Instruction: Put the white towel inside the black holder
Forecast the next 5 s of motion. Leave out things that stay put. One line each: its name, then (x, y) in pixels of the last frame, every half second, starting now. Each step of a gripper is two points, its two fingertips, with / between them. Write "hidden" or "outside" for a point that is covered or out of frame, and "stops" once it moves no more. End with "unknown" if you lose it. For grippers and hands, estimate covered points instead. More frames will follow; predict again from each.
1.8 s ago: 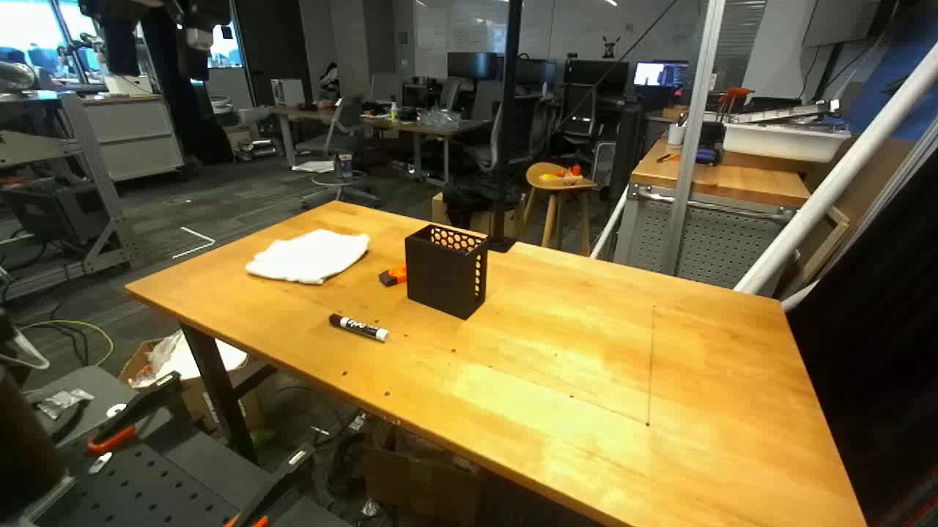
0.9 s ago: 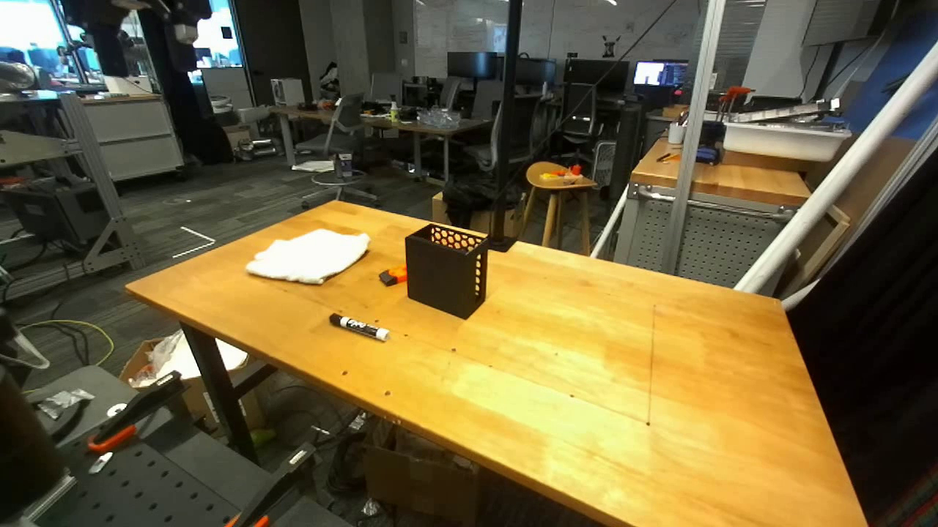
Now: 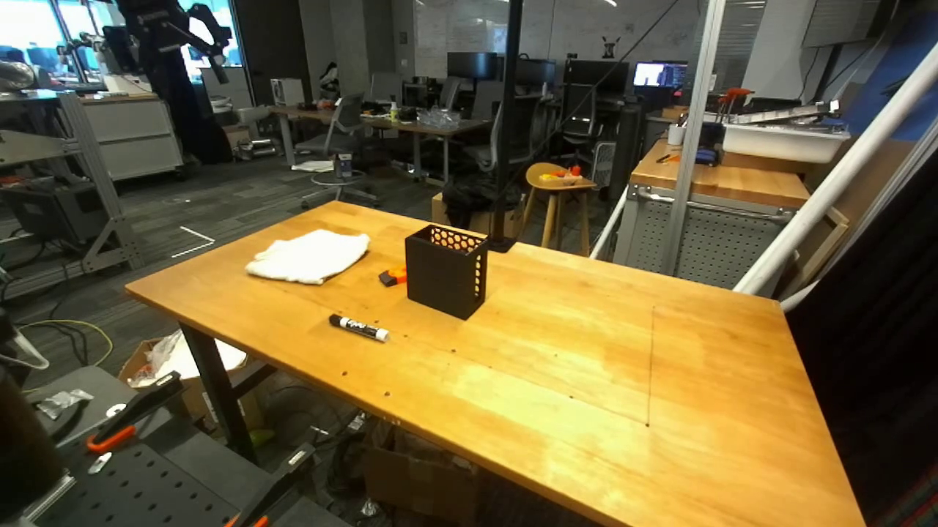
white towel: (308, 256) (308, 256) (308, 256) (308, 256) (308, 256) (308, 256) (307, 254) (299, 248) (293, 210) (317, 169) (387, 152)
gripper: (225, 81)/(171, 96) (259, 128)/(210, 138) (287, 161)/(243, 170) (312, 197)/(272, 208) (330, 230)/(294, 243) (331, 253)/(300, 265) (319, 253)/(308, 258) (305, 238)/(299, 240) (286, 196)/(278, 198) (322, 148)/(314, 150) (400, 130)/(392, 132)

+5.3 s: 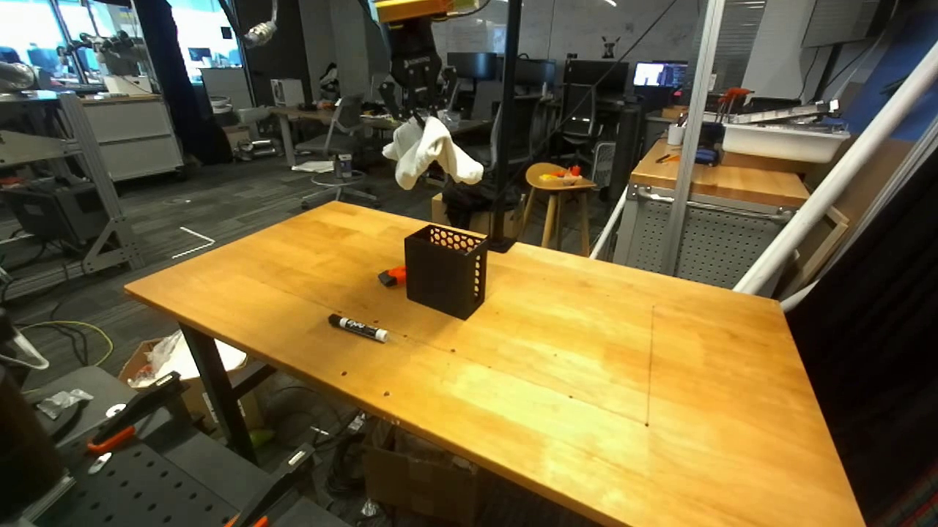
white towel: (431, 152) (449, 155) (447, 170) (447, 198) (432, 216) (431, 225) (431, 242) (428, 240) (429, 239) stops
gripper: (440, 135)/(431, 137) (459, 139)/(450, 142) (452, 150)/(443, 152) (462, 180)/(452, 181) (442, 201)/(434, 200) (441, 214)/(433, 213) (438, 242)/(430, 241) (433, 238)/(425, 237) (435, 235)/(427, 235) (445, 238)/(436, 237) (443, 239)/(435, 239)

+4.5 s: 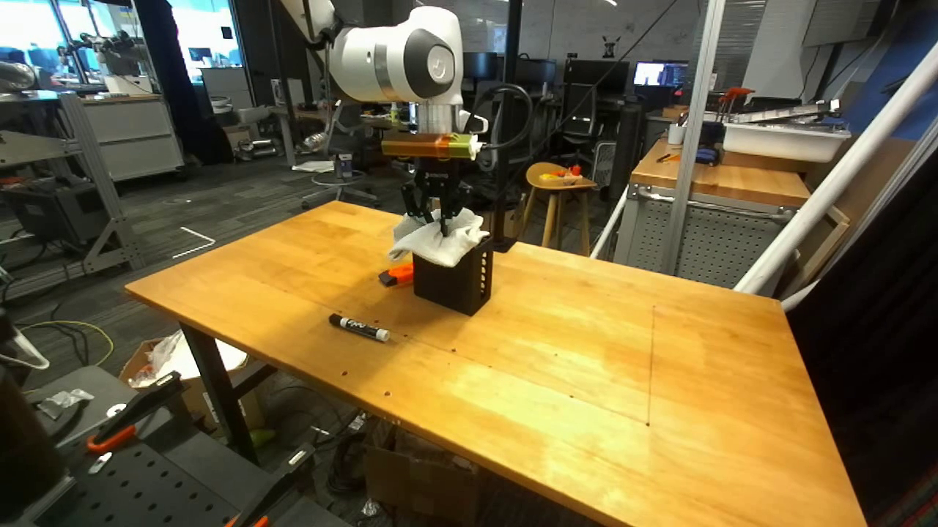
gripper: (445, 238)/(436, 237) (444, 239)/(435, 239) (444, 248)/(425, 247) (466, 237)/(422, 237) (483, 185)/(435, 192) (464, 176)/(442, 180) (451, 196)/(450, 196) (466, 213)/(466, 213) (453, 233)/(452, 233) (441, 253)/(440, 253) (433, 263)/(433, 263)

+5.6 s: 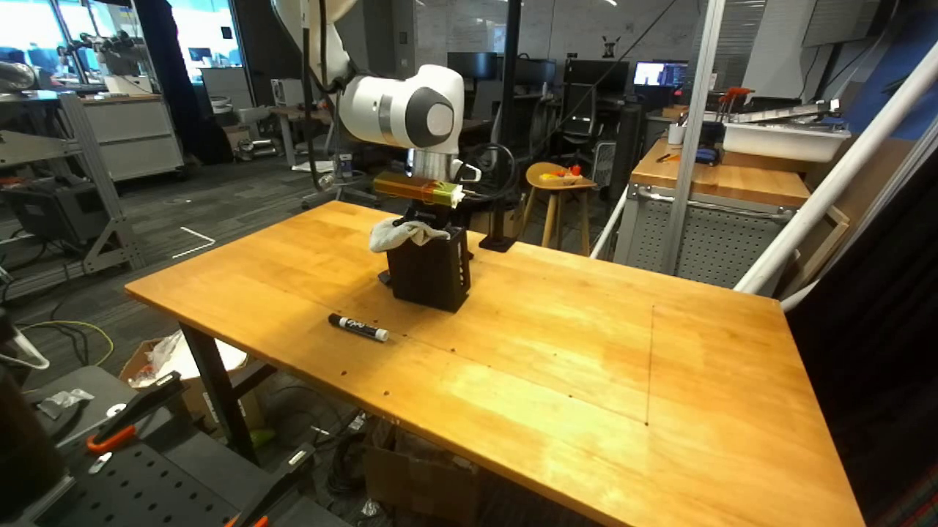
gripper: (423, 273)/(423, 273) (411, 276)/(410, 276) (438, 237)/(438, 237) (457, 182)/(457, 182) (450, 204)/(449, 204) (435, 236)/(434, 236) (422, 252)/(422, 252) (407, 256)/(406, 256) (405, 258)/(404, 258) (415, 241)/(415, 241) (416, 229)/(416, 229)

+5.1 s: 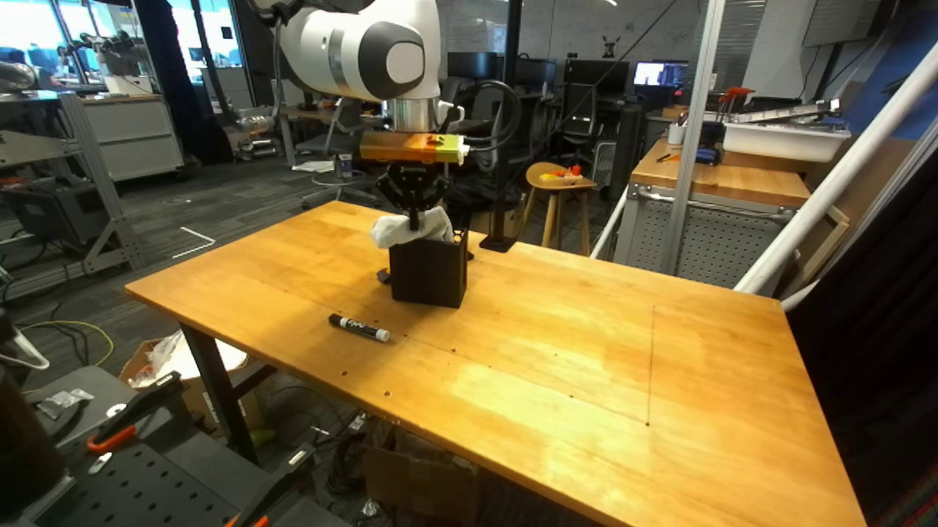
white towel: (415, 237) (414, 236) (415, 235) (420, 234) (421, 236) (411, 243) (396, 253) (390, 259) stops
black holder: (428, 263) (428, 263) (429, 263) (431, 261) (432, 261) (423, 265) (407, 272) (403, 280) stops
gripper: (416, 229)/(416, 229) (414, 229)/(414, 229) (421, 224)/(421, 224) (431, 230)/(430, 230) (433, 237)/(433, 237) (411, 253)/(410, 253) (398, 274)/(398, 274) (398, 282)/(397, 282) (419, 216)/(418, 216) (404, 163)/(404, 163) (367, 170)/(366, 170)

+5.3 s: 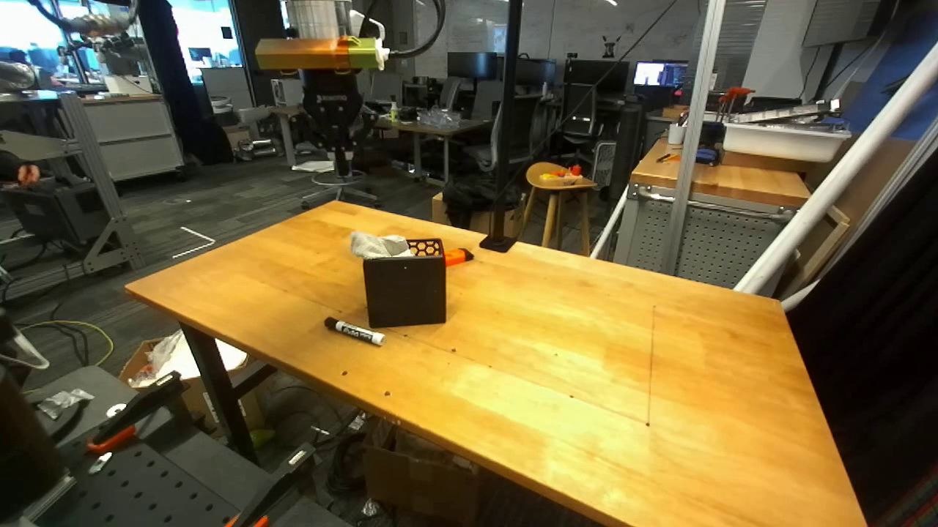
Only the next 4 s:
gripper: (346, 175)/(346, 175) (331, 191)/(330, 191) (330, 215)/(330, 215) (335, 239)/(334, 239) (351, 255)/(350, 255) (363, 249)/(362, 249) (375, 241)/(375, 241) (383, 246)/(382, 246) (396, 247)/(396, 247)

